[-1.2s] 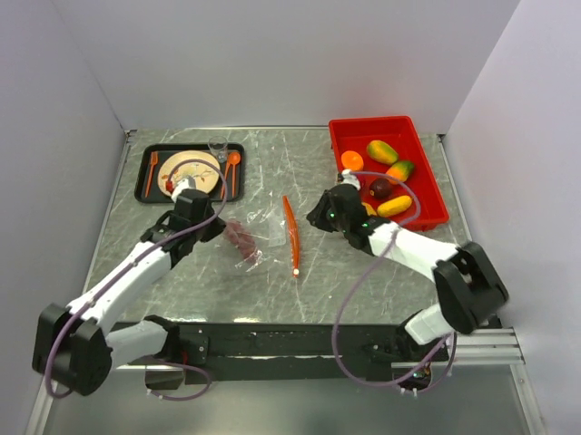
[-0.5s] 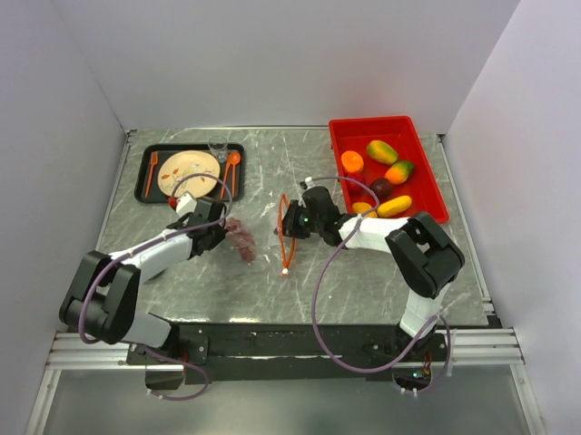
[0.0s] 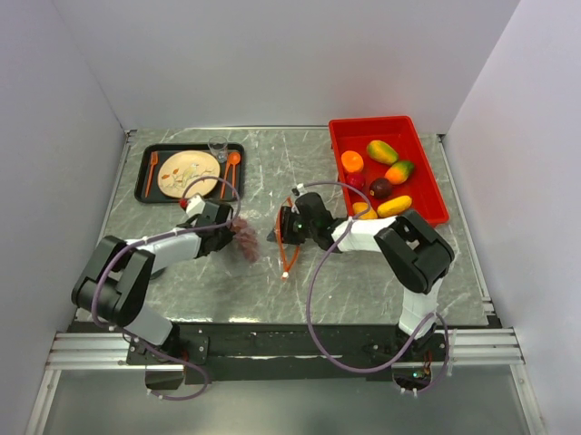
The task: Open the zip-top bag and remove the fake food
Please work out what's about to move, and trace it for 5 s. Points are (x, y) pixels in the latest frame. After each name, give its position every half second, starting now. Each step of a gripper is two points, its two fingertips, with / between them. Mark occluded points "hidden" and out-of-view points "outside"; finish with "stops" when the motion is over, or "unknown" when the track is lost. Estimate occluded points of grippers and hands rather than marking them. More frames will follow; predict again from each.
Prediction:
clear zip-top bag with orange zipper: (262, 237) (270, 237) (274, 233) (275, 233) (277, 233) (279, 238) (280, 239) (278, 241) (279, 245) stops
bunch of fake red grapes: (245, 238) (254, 238) (260, 240) (262, 239) (261, 239) (268, 238) (274, 240) (281, 241) (297, 243) (313, 240) (331, 234)
robot's left gripper: (228, 237)/(228, 237) (241, 236)/(241, 236) (251, 236)/(251, 236) (256, 236)/(256, 236) (256, 241)/(256, 241) (246, 243)/(246, 243) (240, 240)/(240, 240) (240, 236)/(240, 236) stops
robot's right gripper: (268, 238)/(275, 239) (267, 239)/(279, 240) (258, 235)/(272, 236) (253, 232)/(268, 233) (259, 237)/(265, 238) (268, 234)/(273, 235) (274, 237)/(278, 238) (281, 240)/(286, 241) (298, 243)/(303, 244) (319, 236)/(325, 238) (336, 234)/(342, 237)

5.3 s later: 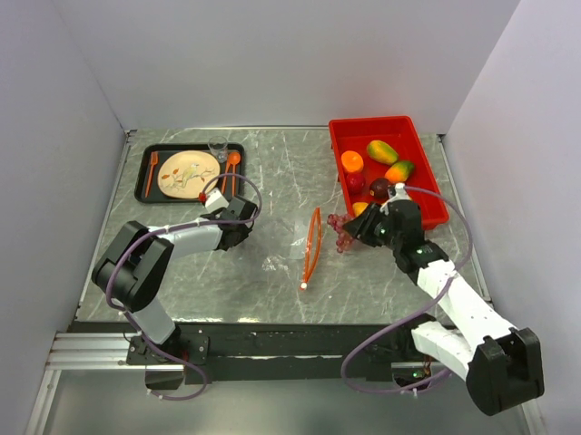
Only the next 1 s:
bunch of fake red grapes: (341, 231) (364, 201) (371, 199)
robot's right gripper: (345, 226)/(351, 228) (377, 184)/(383, 189) (377, 163)/(393, 177)

